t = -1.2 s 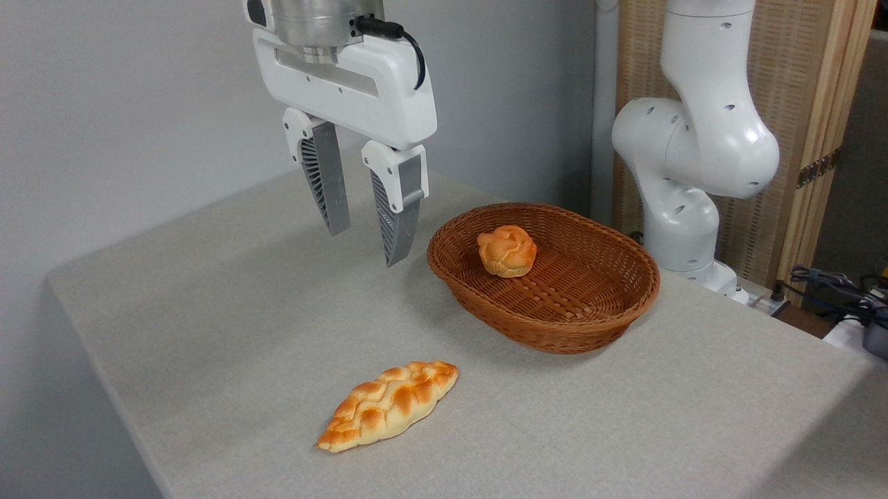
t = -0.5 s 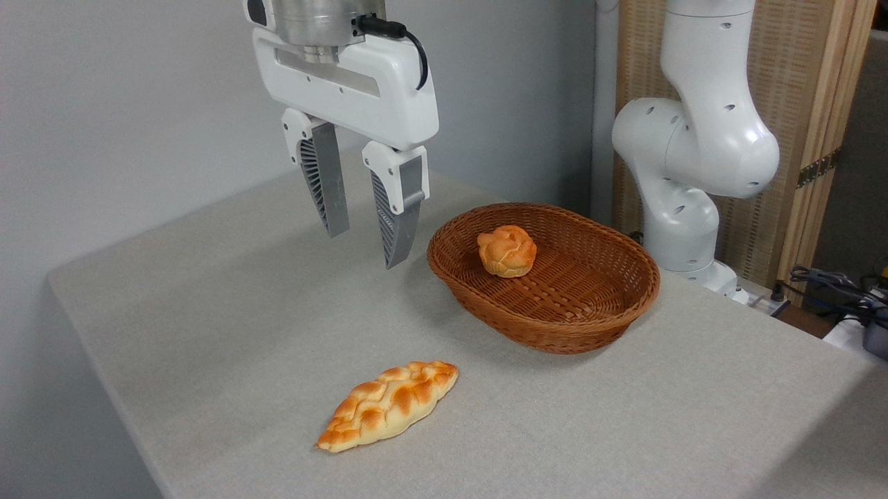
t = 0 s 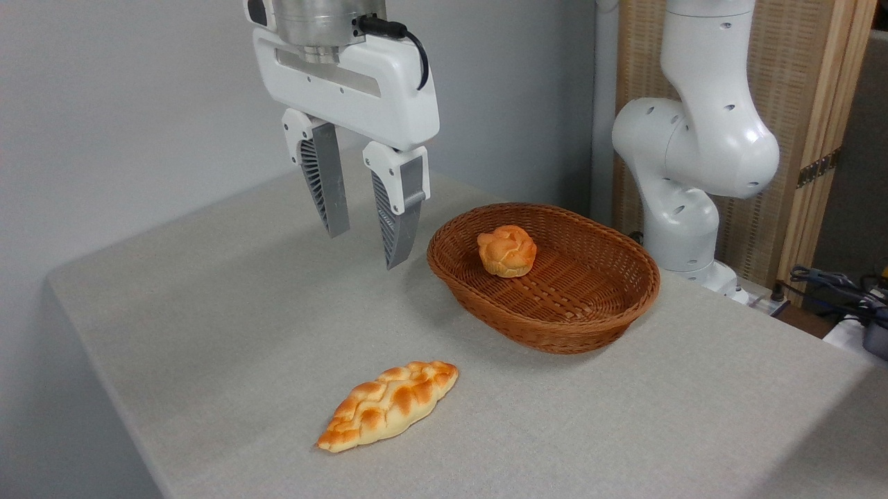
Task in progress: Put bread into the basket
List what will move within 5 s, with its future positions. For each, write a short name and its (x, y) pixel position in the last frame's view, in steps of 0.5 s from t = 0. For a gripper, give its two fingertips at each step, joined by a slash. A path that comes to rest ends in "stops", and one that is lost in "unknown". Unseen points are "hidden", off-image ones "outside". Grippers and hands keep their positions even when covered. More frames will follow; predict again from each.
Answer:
long braided bread: (388, 406) (388, 406) (388, 406) (388, 406) (388, 406) (388, 406) (388, 406) (388, 406) (388, 406) (393, 407) (427, 355)
white gripper with gray fingers: (340, 233)/(397, 265) (349, 243)/(409, 274) (354, 251)/(417, 282) (355, 269)/(418, 301) (365, 319)/(425, 355) (387, 385)/(441, 426) (372, 380)/(425, 420) (379, 385)/(422, 424) (386, 391)/(420, 428) (393, 395)/(421, 423) (429, 345)/(453, 365)

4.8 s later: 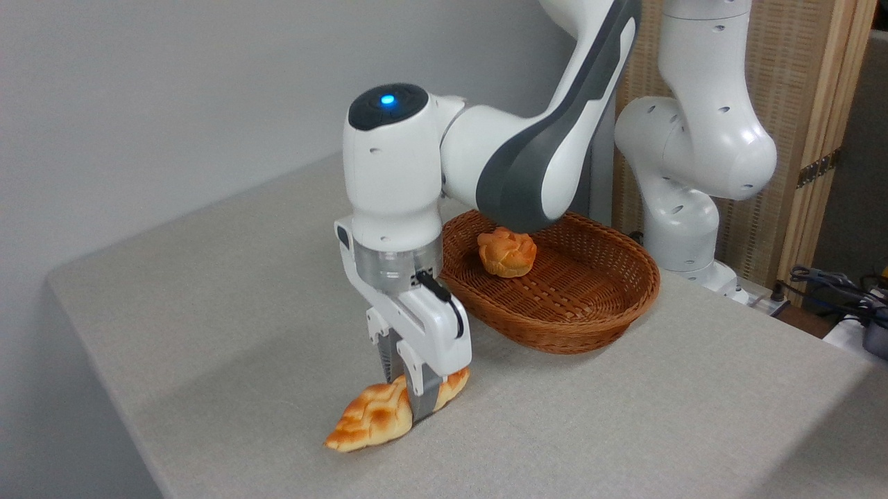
long braided bread: (397, 408) (472, 277) (536, 246) (563, 275) (569, 294) stops
white gripper with gray fingers: (398, 398)/(423, 419) (474, 266)/(498, 284) (538, 237)/(555, 254) (559, 258)/(575, 280) (540, 258)/(563, 285) (451, 219)/(487, 248) (355, 219)/(401, 252) (340, 223)/(386, 258) (341, 231)/(387, 265) (341, 240)/(388, 273) (342, 242)/(388, 273)

